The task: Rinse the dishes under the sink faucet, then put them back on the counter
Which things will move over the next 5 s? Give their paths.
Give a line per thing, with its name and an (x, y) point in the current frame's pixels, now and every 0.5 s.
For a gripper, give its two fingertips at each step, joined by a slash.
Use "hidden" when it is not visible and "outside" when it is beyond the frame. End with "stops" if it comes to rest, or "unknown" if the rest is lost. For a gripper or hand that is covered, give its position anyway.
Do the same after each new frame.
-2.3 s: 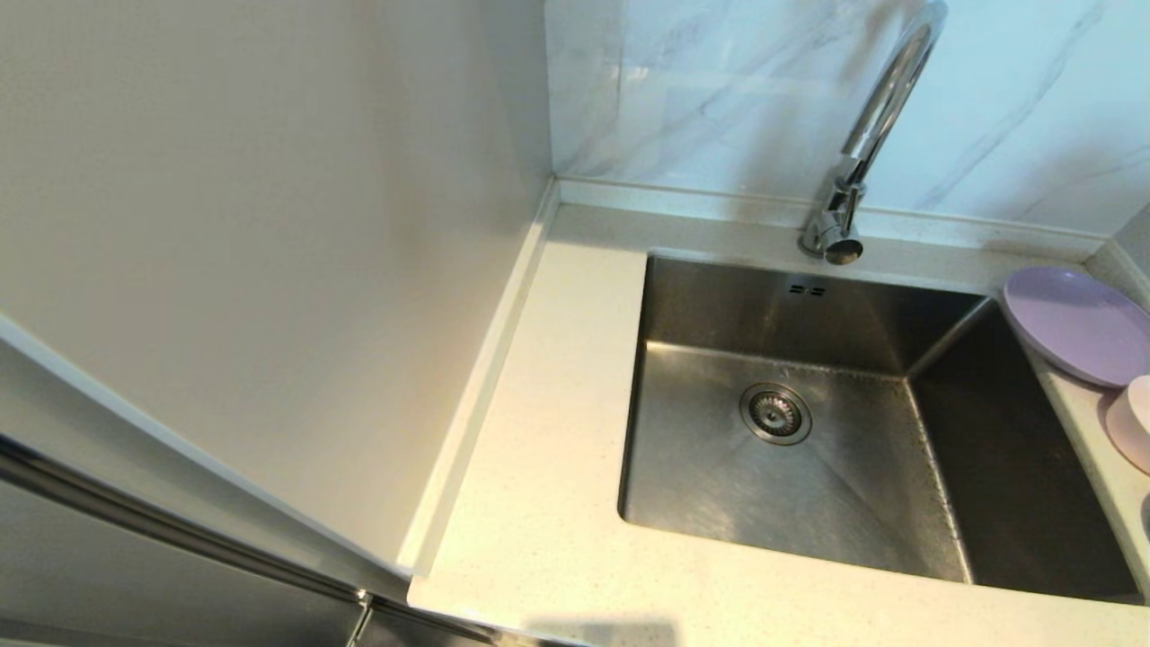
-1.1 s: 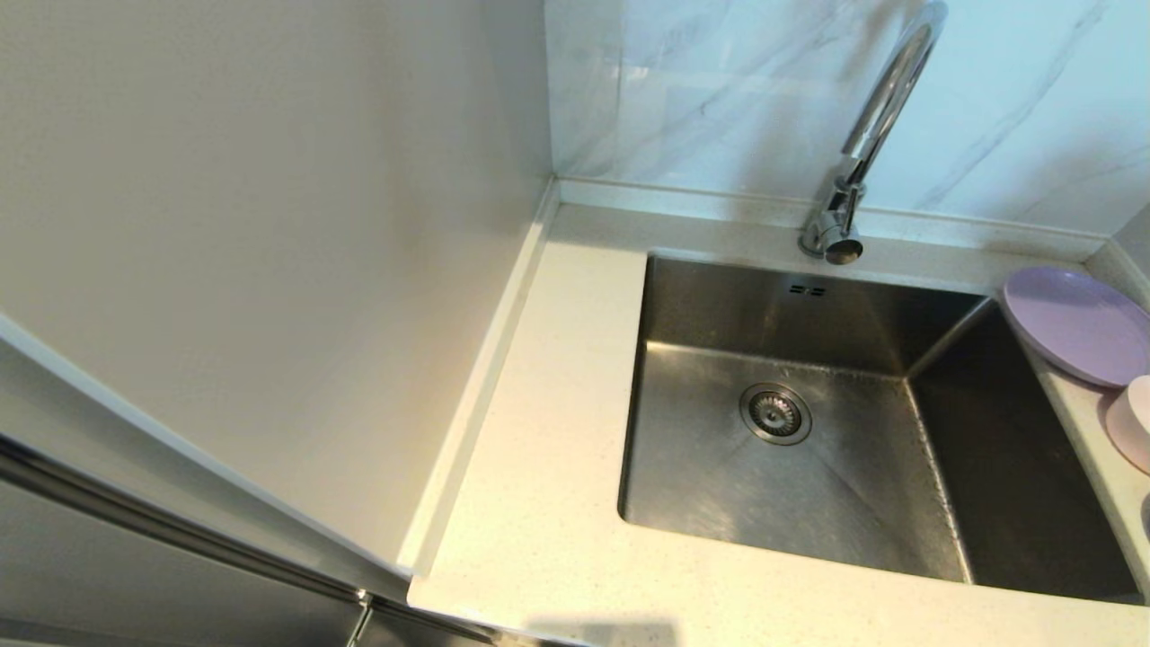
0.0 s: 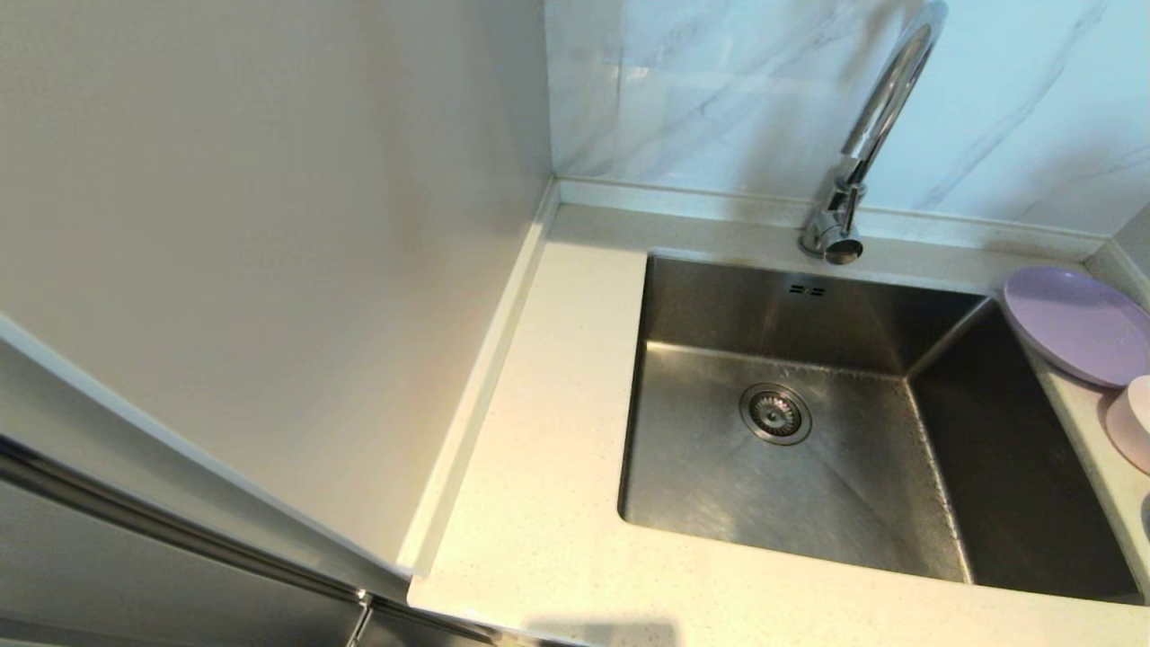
robot's right gripper: outside outside outside outside outside outside (1114, 223)/(1116, 224) (1095, 199)/(1095, 201) (1043, 189)/(1043, 191) (966, 186)/(966, 187) (914, 177)/(915, 179)

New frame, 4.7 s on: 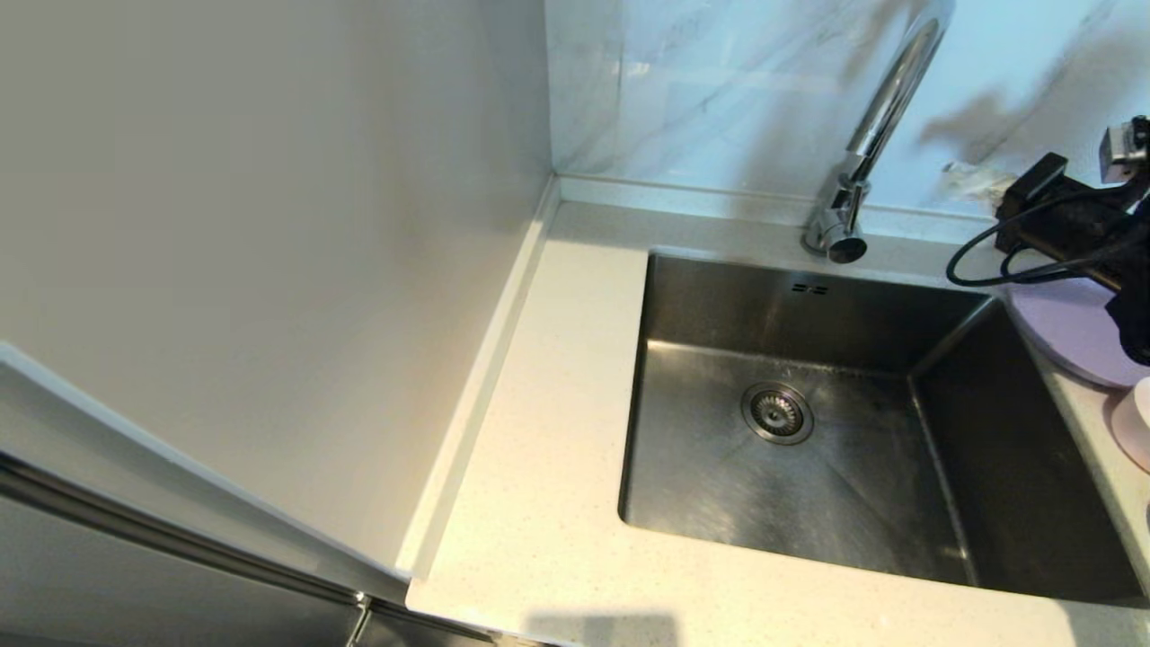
robot's right gripper: (942, 176)/(942, 177) (900, 173)/(900, 174) (875, 166)/(875, 167) (854, 170)/(854, 171) (854, 166)/(855, 168) (855, 163)/(855, 165) (847, 190)/(848, 191) (863, 200)/(864, 201) (869, 188)/(870, 189) (862, 189)/(862, 190) (866, 179)/(866, 180)

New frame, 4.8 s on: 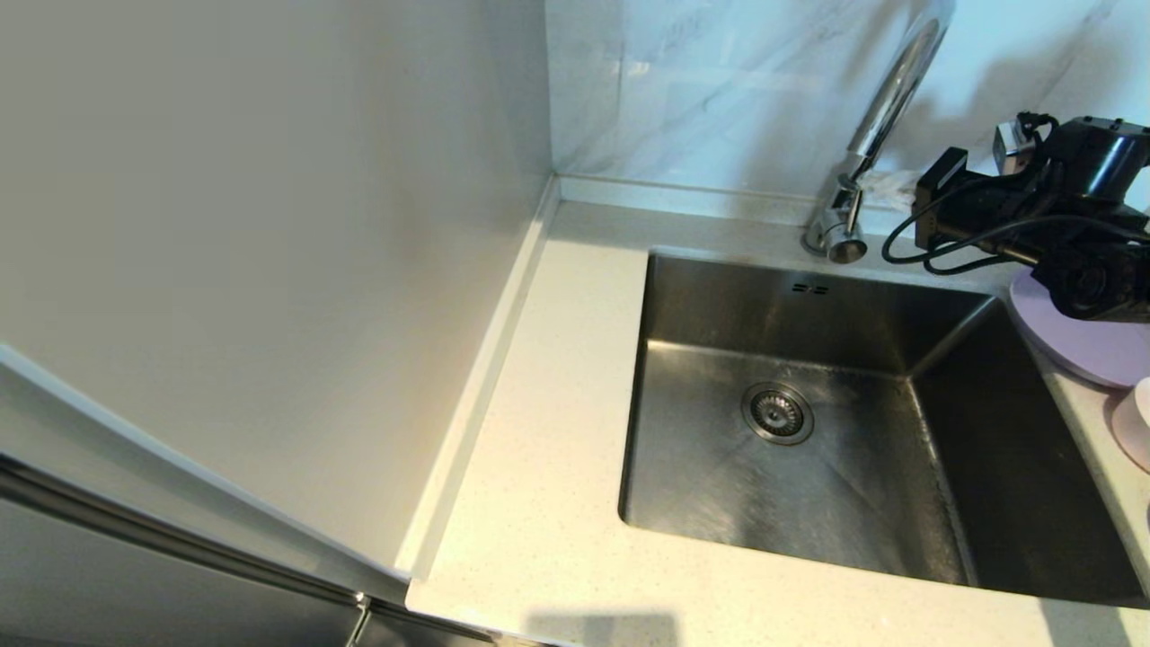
robot's right gripper: (861, 185)/(861, 186) (863, 188)/(864, 189) (854, 211)/(854, 212) (854, 216)/(854, 217) (848, 200)/(848, 201) (836, 204)/(836, 205) (841, 209)/(841, 210) (874, 178)/(875, 179) (955, 170)/(956, 172) (1066, 181)/(1067, 183) outside

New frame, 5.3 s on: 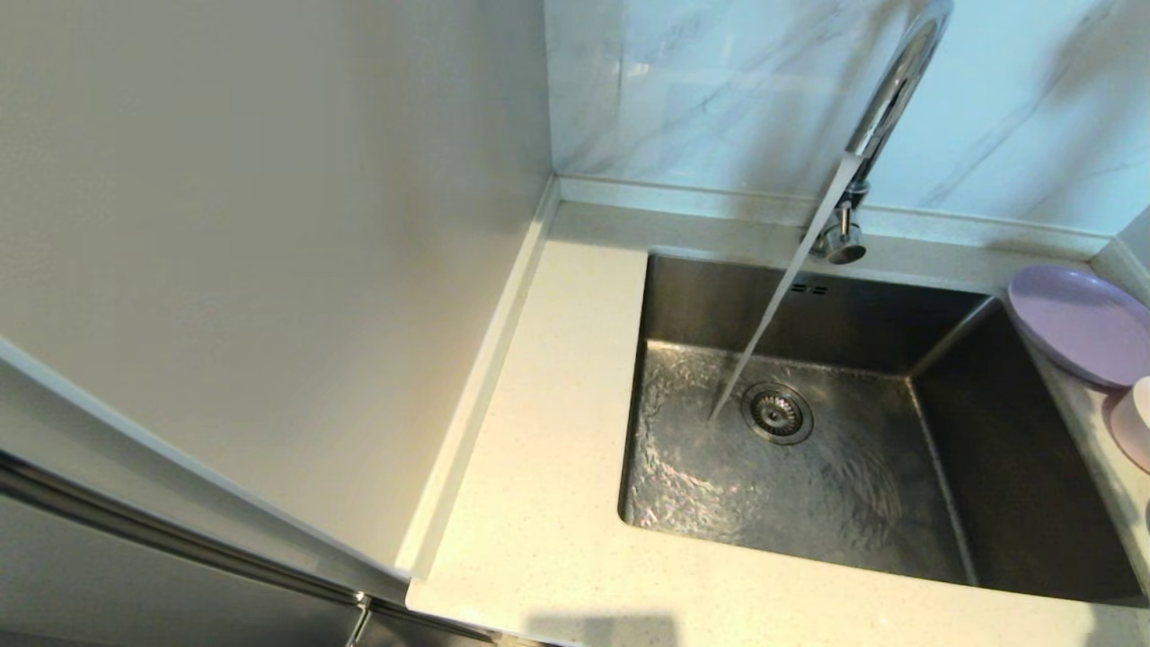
robot's right gripper: outside outside outside outside (1100, 290)/outside (1054, 278)/(1147, 270) (1036, 292)/(1134, 275) (1006, 305)/(1103, 282) (988, 313)/(1082, 290) (980, 319)/(1072, 296) (979, 323)/(1070, 300)

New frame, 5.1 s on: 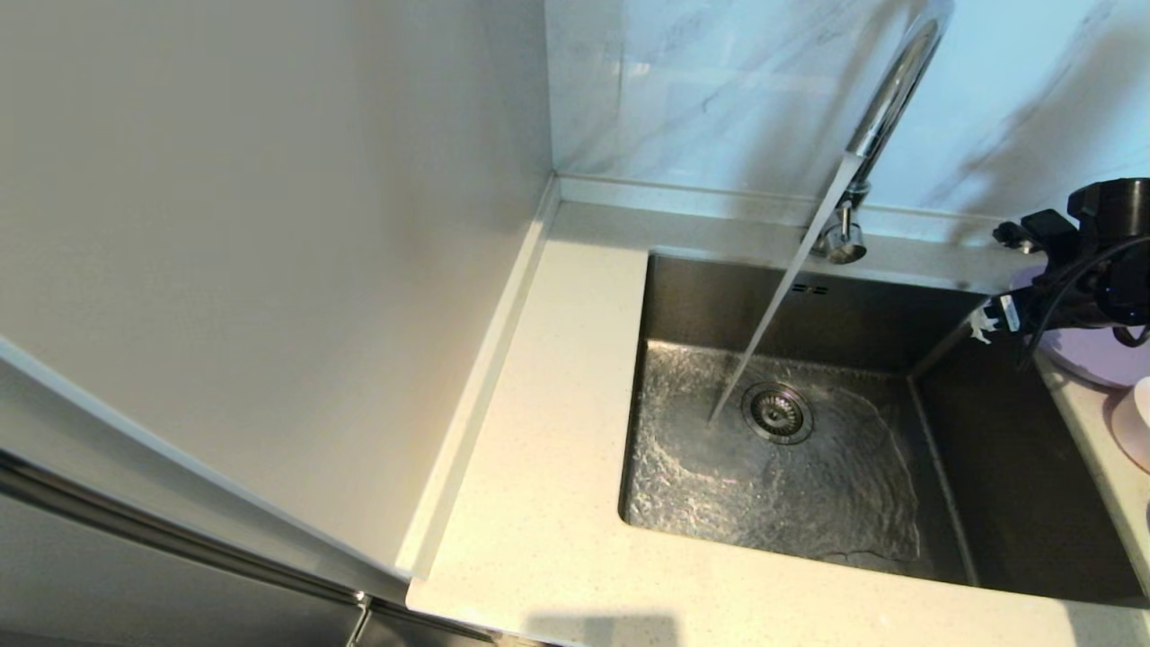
purple plate: (1084, 327) (1084, 327) (1084, 327) (1086, 310) (1087, 289) (1089, 301) (1060, 367) (979, 368) (915, 346) (883, 325) (866, 319)
robot's right gripper: (979, 324)/(1070, 301) (979, 327)/(1070, 304) (1000, 321)/(1044, 309) (1000, 308)/(1003, 306) (1006, 285)/(1009, 284) (1021, 290)/(1025, 288) (998, 357)/(1001, 355) (931, 362)/(934, 360) (869, 326)/(871, 324) (838, 308)/(840, 307) (822, 294)/(824, 293)

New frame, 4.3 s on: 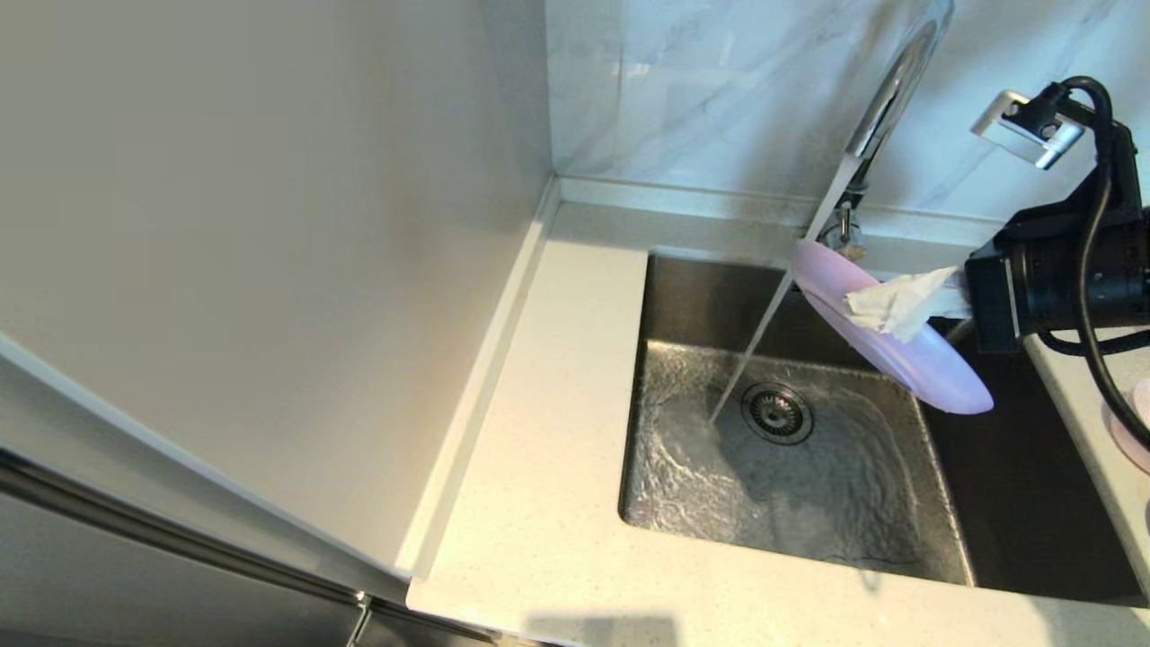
purple plate: (889, 327) (871, 321) (854, 314) (839, 309) (835, 311) (832, 312) (838, 314) (850, 318) (859, 327) (874, 360) (865, 348)
robot's right gripper: (846, 309)/(848, 307) (826, 296)/(829, 294) (809, 298)/(812, 297) (782, 289)/(784, 288) (770, 292)/(773, 291) (775, 290)/(778, 289) (780, 289)/(783, 288) (790, 287)/(793, 286) (811, 272)/(814, 273) (838, 287)/(841, 289) (837, 241)/(838, 244)

